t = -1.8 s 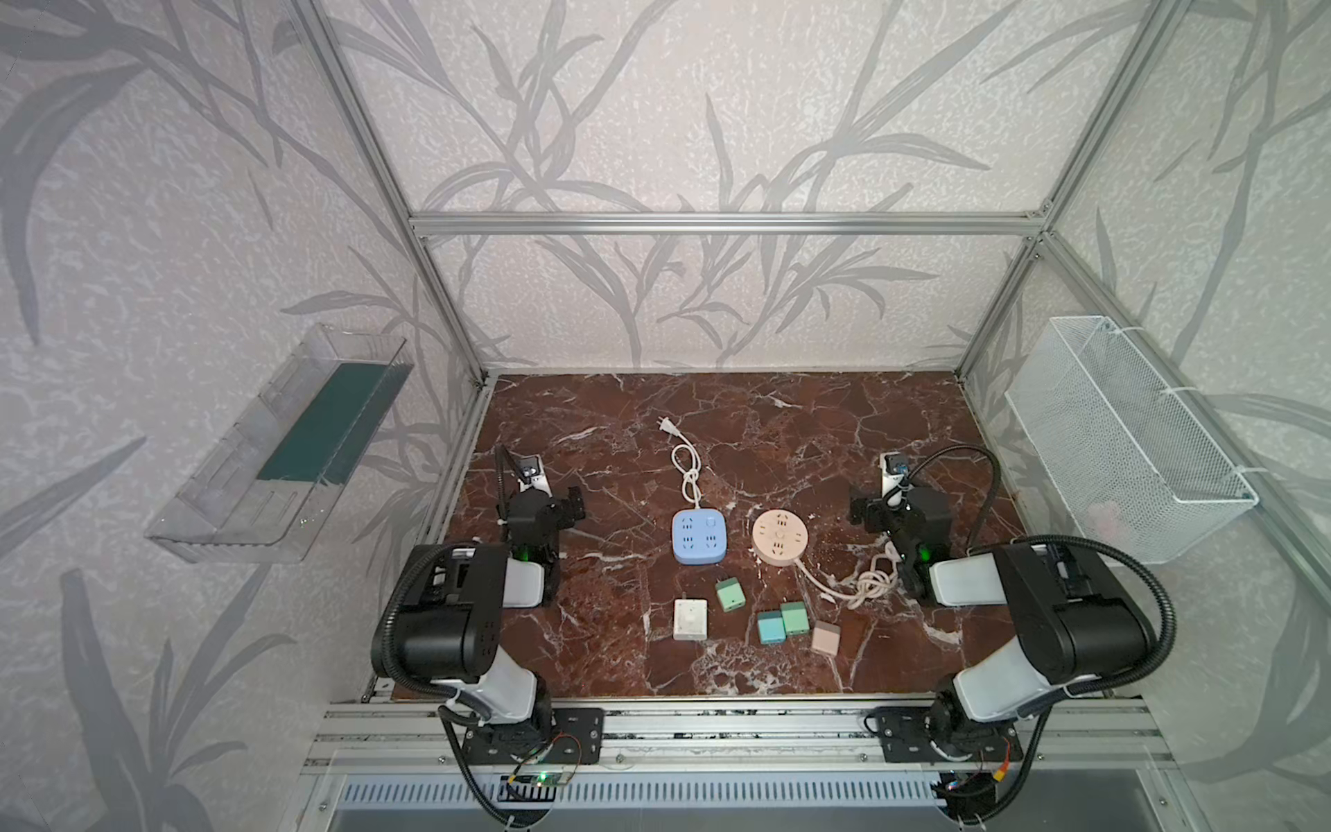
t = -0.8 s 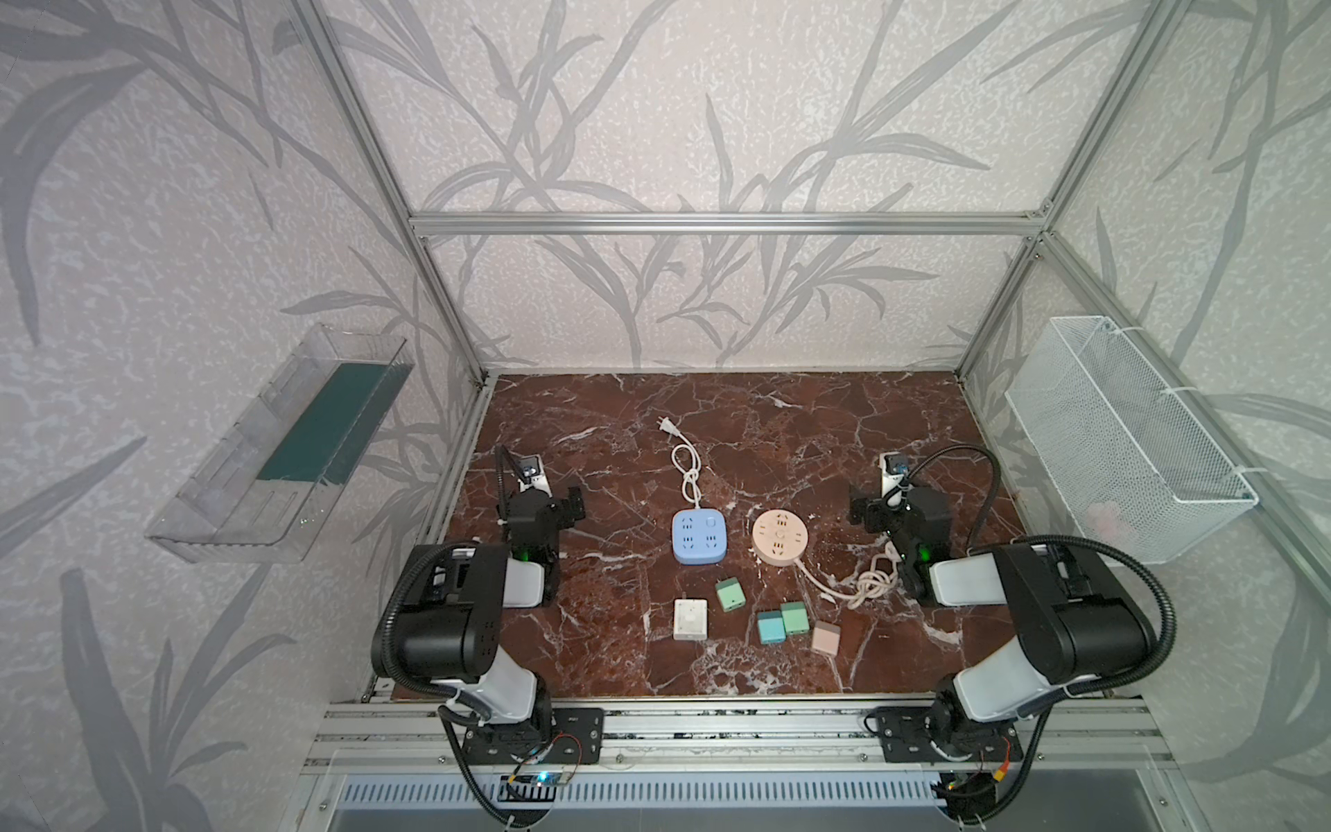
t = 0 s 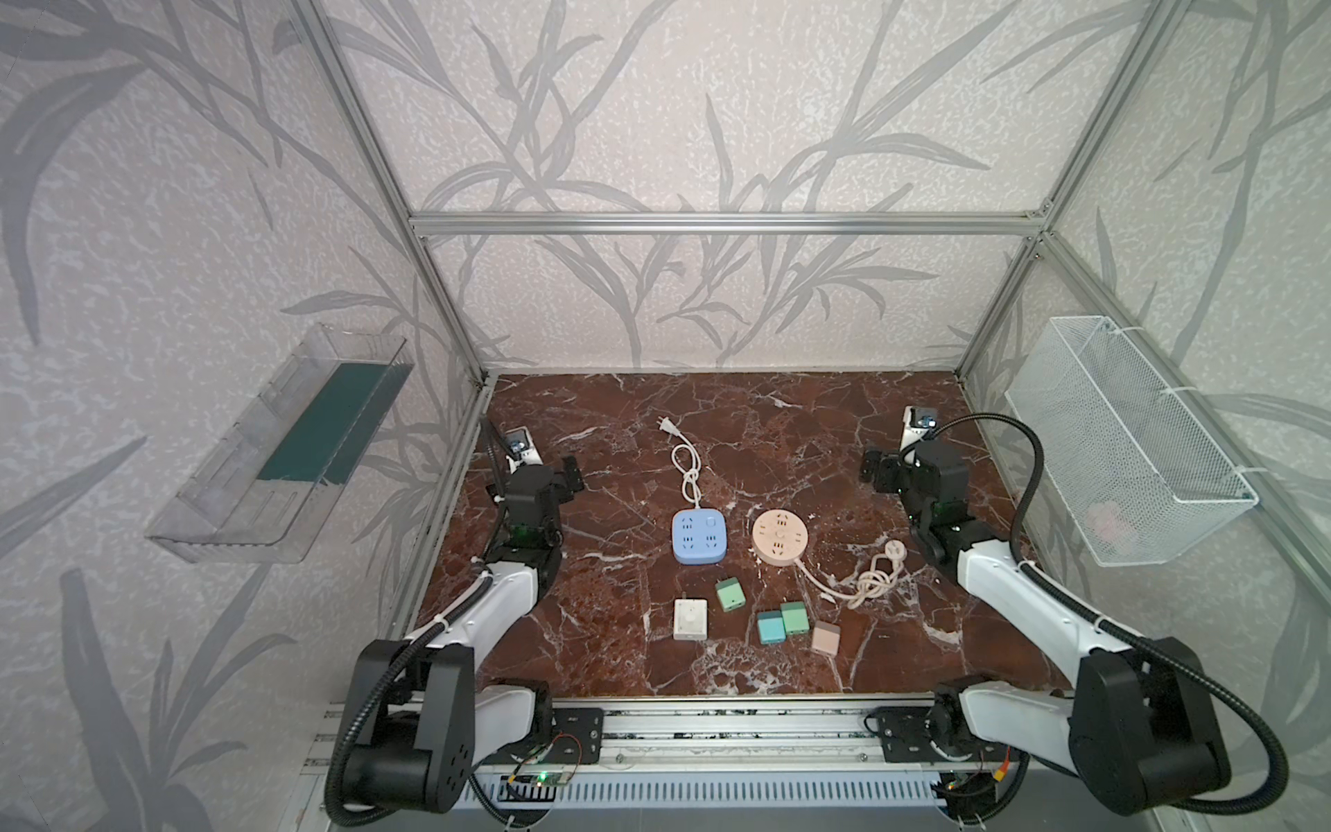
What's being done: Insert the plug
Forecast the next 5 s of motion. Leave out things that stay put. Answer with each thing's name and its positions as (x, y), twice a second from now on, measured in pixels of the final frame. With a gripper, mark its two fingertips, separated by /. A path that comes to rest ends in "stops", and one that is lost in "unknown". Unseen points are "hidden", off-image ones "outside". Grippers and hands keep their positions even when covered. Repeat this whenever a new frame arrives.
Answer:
robot's left gripper: (510, 466)/(563, 450) (585, 479)/(637, 472) (615, 520)/(668, 521) (625, 524)/(674, 525) (641, 523)/(687, 526) (646, 526)/(691, 529) (650, 527)/(695, 530) (652, 526)/(697, 529) (655, 527)/(699, 531) (657, 535)/(701, 542) (702, 556)/(736, 561)
robot's right gripper: (866, 443)/(919, 446) (852, 496)/(909, 505) (823, 584)/(864, 587) (814, 601)/(851, 604) (820, 611)/(851, 614) (814, 629)/(845, 633) (811, 637)/(842, 641) (816, 639)/(846, 643) (818, 642)/(844, 645) (816, 622)/(838, 619) (775, 605)/(791, 590)

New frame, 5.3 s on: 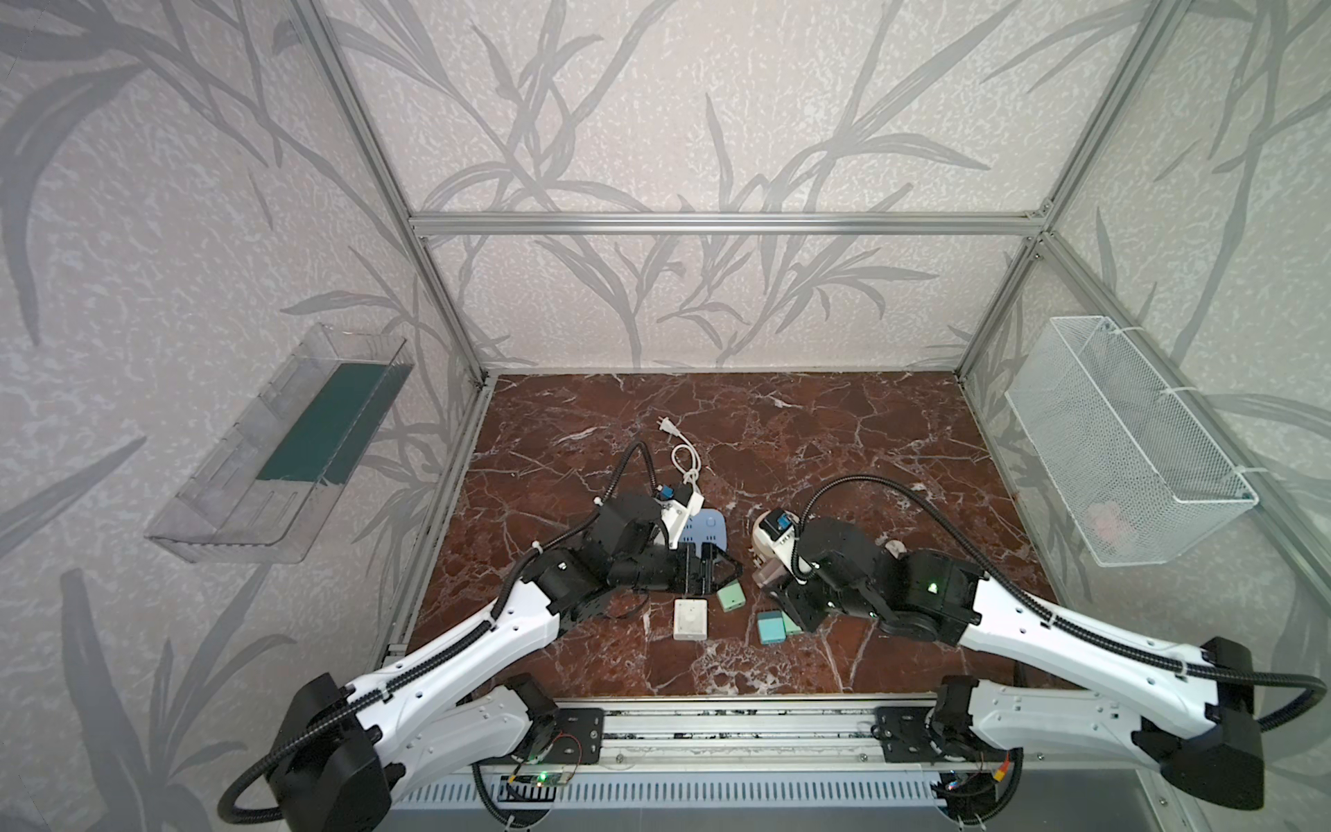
pink plug adapter: (769, 572) (762, 572) (757, 572) (747, 556) (736, 523) (733, 501) (742, 494) (751, 490) (756, 484) (761, 476) (767, 468)
robot's left gripper: (713, 569)/(742, 570) (734, 567)/(756, 566) (744, 569)/(759, 567) (751, 568)/(757, 567) (738, 546)/(743, 543) (729, 497)/(729, 490) (735, 492)/(734, 485) (746, 491)/(746, 483) (750, 484)/(749, 477) (751, 496)/(747, 469) (643, 476)/(677, 449)
robot's right gripper: (764, 591)/(779, 575) (755, 591)/(770, 574) (749, 586)/(763, 569) (743, 584)/(757, 567) (752, 554)/(784, 529) (766, 523)/(792, 503) (756, 514)/(779, 485) (746, 503)/(766, 476) (743, 495)/(755, 476) (746, 495)/(759, 478) (771, 468)/(791, 462)

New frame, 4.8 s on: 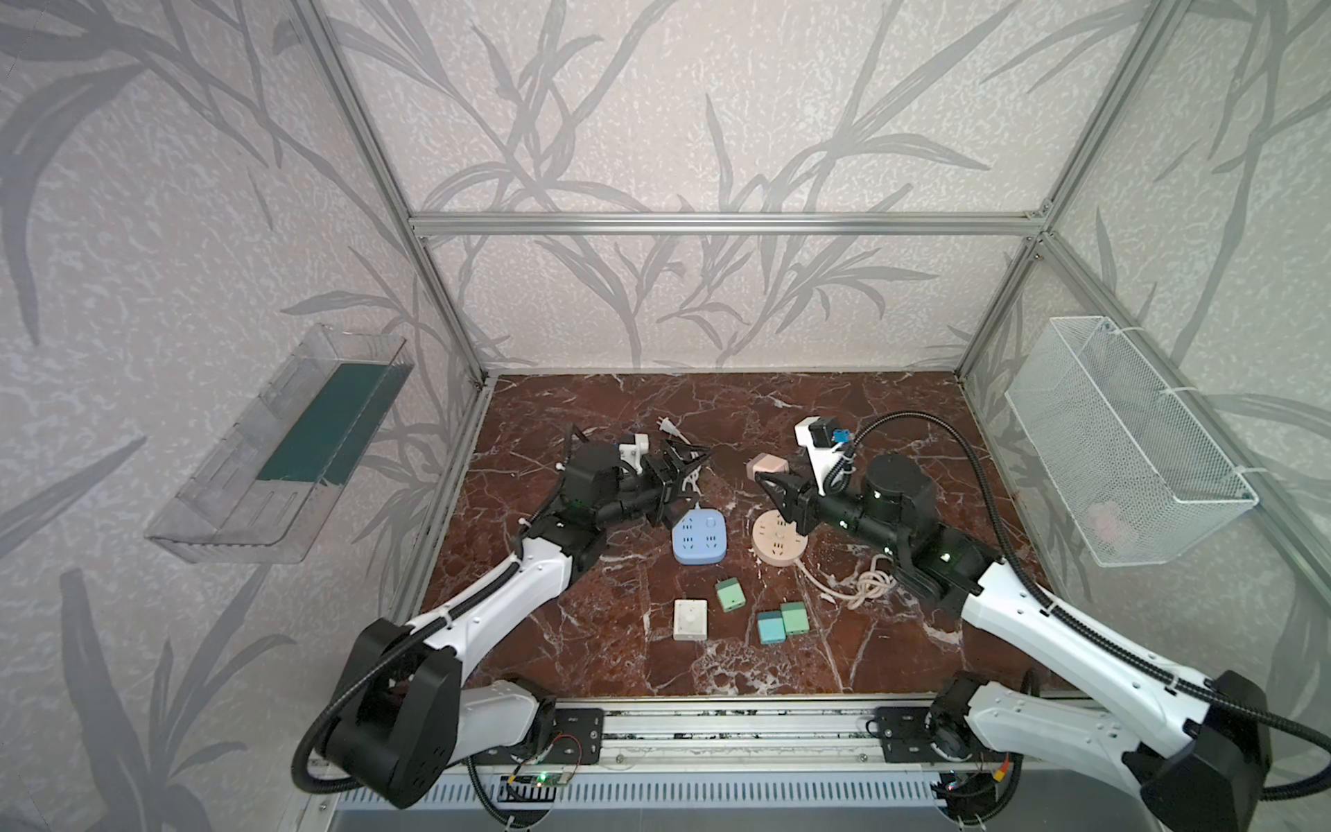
robot's left gripper: (698, 491)/(710, 452) (609, 502)/(659, 488) (608, 531)/(658, 521) stops
robot's right gripper: (758, 474)/(774, 462) (783, 476)/(805, 475) (782, 500)/(803, 505) (782, 508)/(802, 515) (777, 509)/(797, 517) (777, 510)/(796, 517) stops

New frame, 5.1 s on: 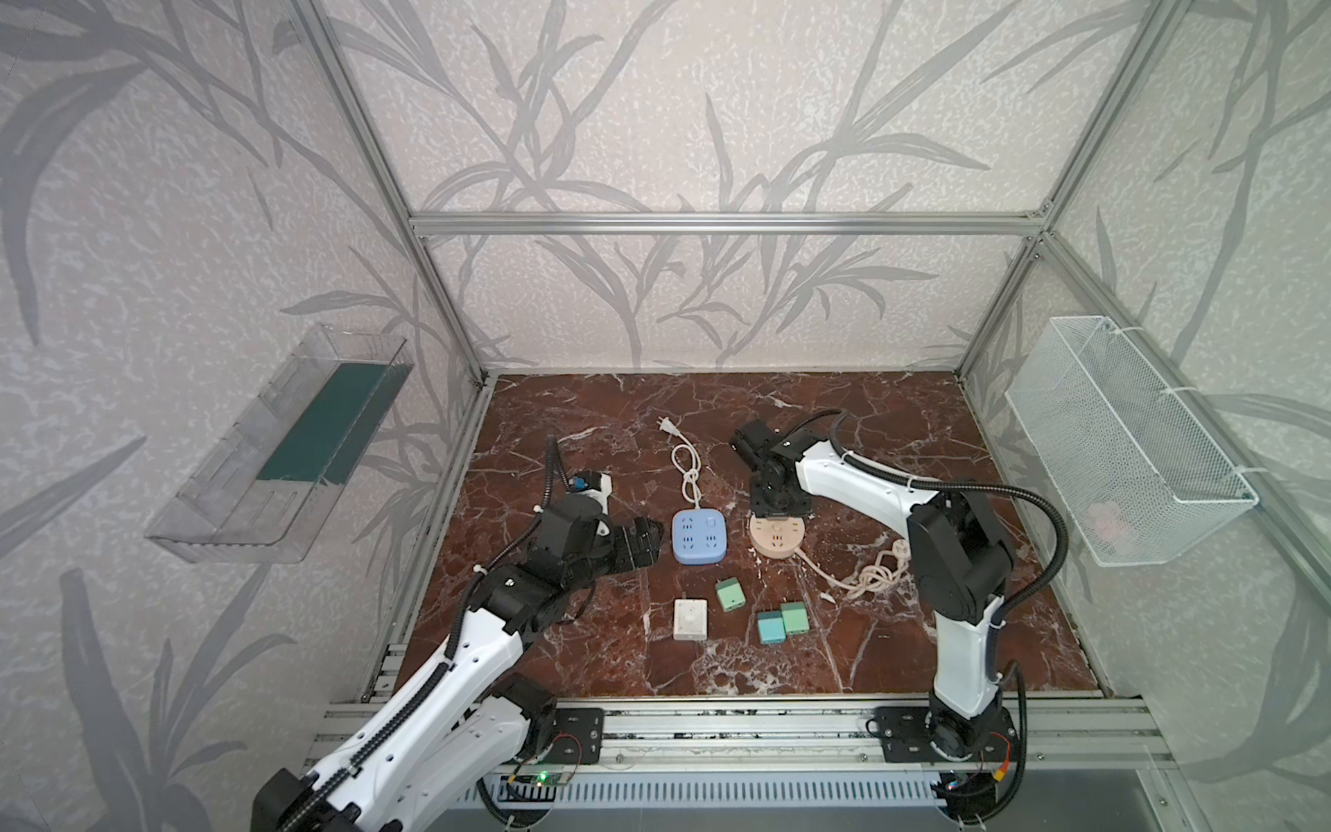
round pink power strip: (776, 532) (776, 514) (784, 499) stops
robot's left gripper: (616, 535)/(662, 528) (616, 537)/(662, 530) (619, 540)/(665, 533) (620, 543)/(667, 537) (621, 545)/(668, 539) (621, 545)/(668, 539) (629, 547)/(676, 545) stops
robot's right gripper: (766, 510)/(786, 509) (767, 489)/(786, 488) (775, 475)/(794, 474) (776, 475)/(795, 474) (781, 479)/(800, 479) (791, 471)/(816, 472) (800, 601)/(825, 597) (805, 607)/(823, 606) (792, 615)/(813, 614) (785, 620)/(804, 619) (777, 616)/(798, 615)

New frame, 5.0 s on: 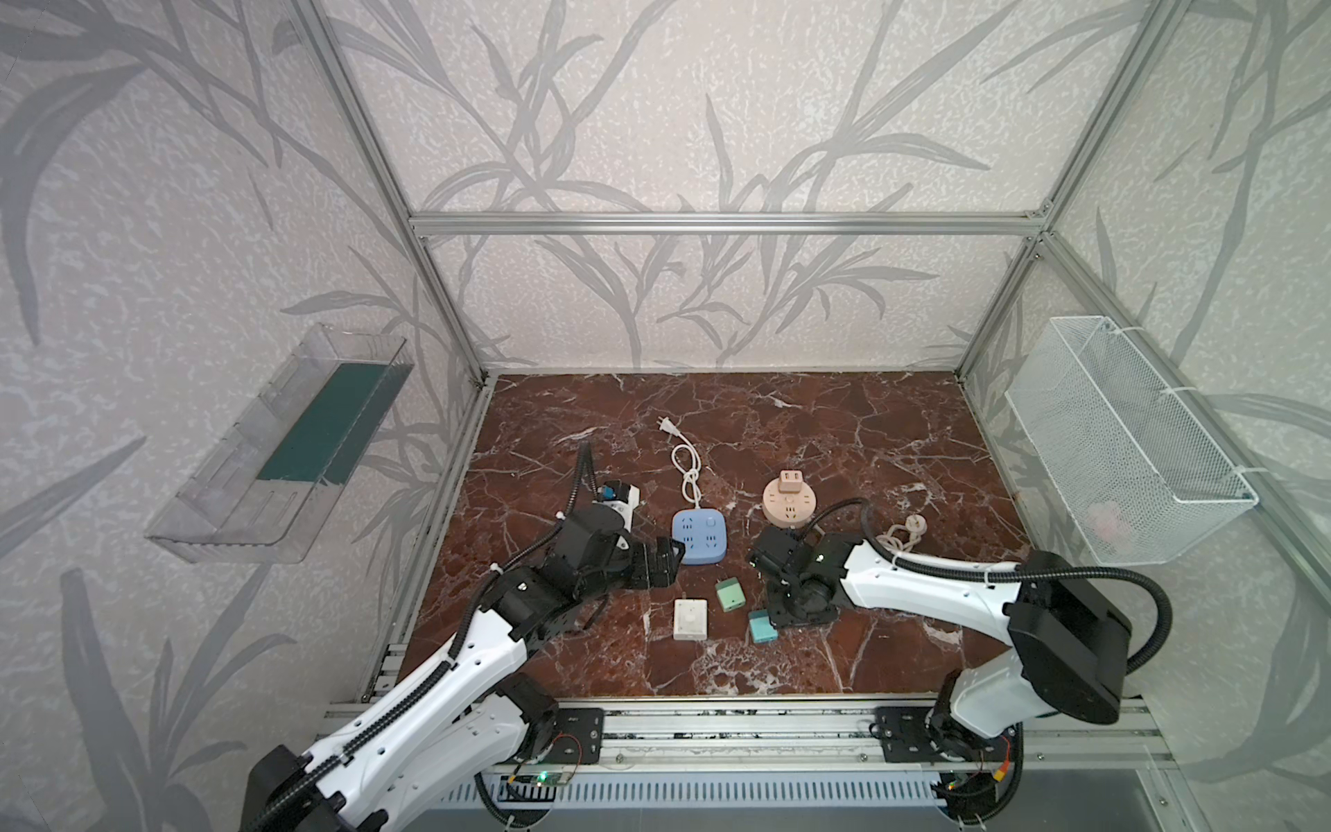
green plug adapter: hidden hidden hidden hidden (763, 550) (755, 545) (751, 545) (749, 547) (744, 544) (741, 541) (740, 534)
robot's left gripper: (636, 547)/(683, 548) (640, 547)/(686, 550) (641, 549)/(688, 552) (651, 552)/(695, 556) (673, 553)/(713, 557) (686, 552)/(723, 555) (697, 553)/(731, 553) (713, 550)/(739, 548) (729, 546)/(746, 543) (739, 541)/(743, 540) (739, 537)/(743, 535)
robot's right gripper: (776, 616)/(798, 615) (778, 623)/(805, 622) (780, 622)/(802, 620) (778, 596)/(799, 589) (763, 573)/(782, 561) (753, 567)/(771, 554) (748, 566)/(765, 552) (745, 569)/(761, 555) (738, 562)/(754, 547) (734, 560)/(751, 545) (728, 554)/(763, 526)

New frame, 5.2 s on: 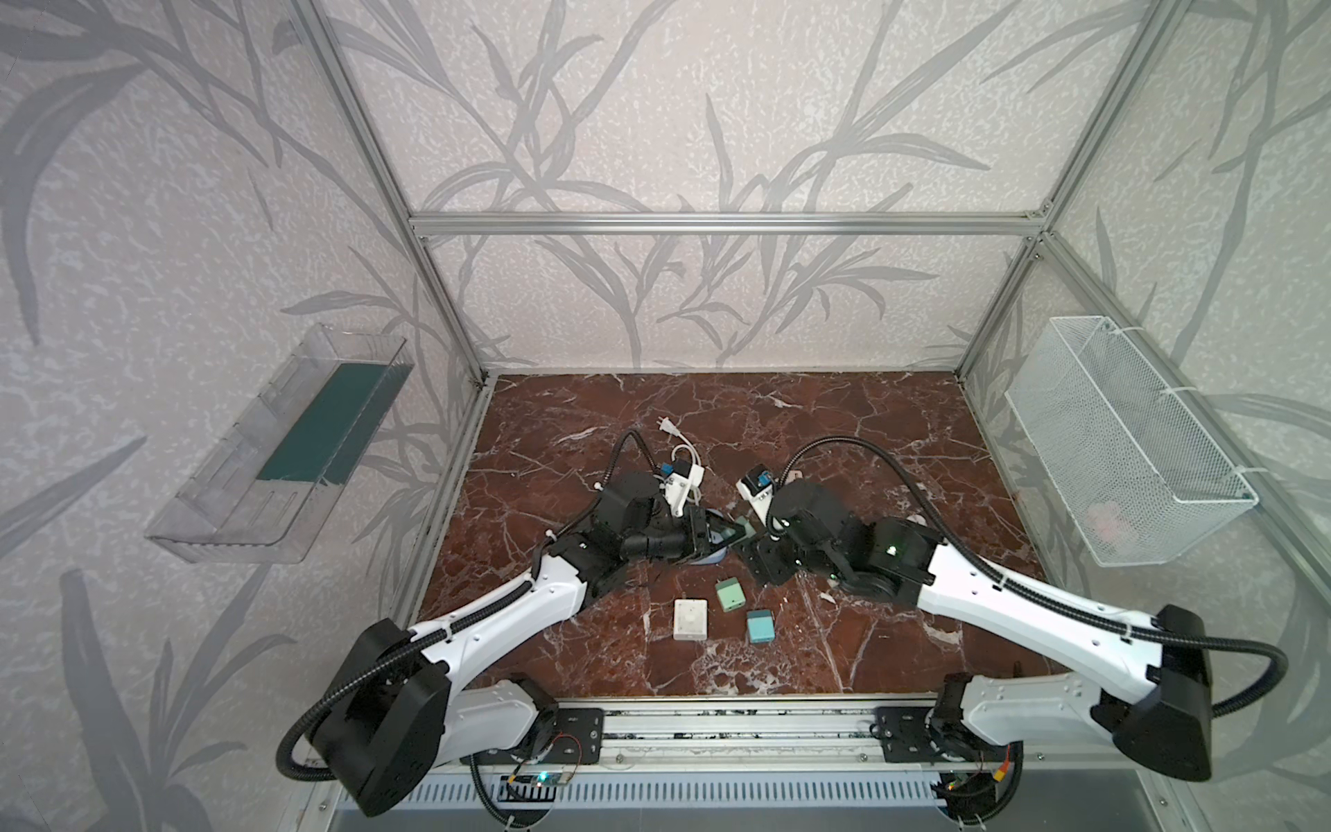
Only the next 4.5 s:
green plug adapter: (740, 530) (728, 499) (734, 474) (740, 468) (745, 466) (748, 463) (774, 469) (791, 467) hidden (824, 478)
robot's left gripper: (736, 532)/(740, 530) (719, 496)/(722, 492) (732, 475)/(733, 470) (735, 467)/(735, 463) (744, 469)/(743, 465) (747, 465)/(746, 461) (730, 471)/(726, 442) (694, 454)/(720, 432) (629, 484)/(678, 476) (636, 482)/(683, 476)
robot's right gripper: (735, 548)/(771, 520) (754, 517)/(776, 517) (750, 473)/(758, 482) (759, 464)/(765, 474) (752, 465)/(756, 472) (751, 461)/(754, 467) (777, 468)/(782, 474) (797, 460)/(808, 463) (803, 459)/(816, 459) (816, 467)/(829, 466)

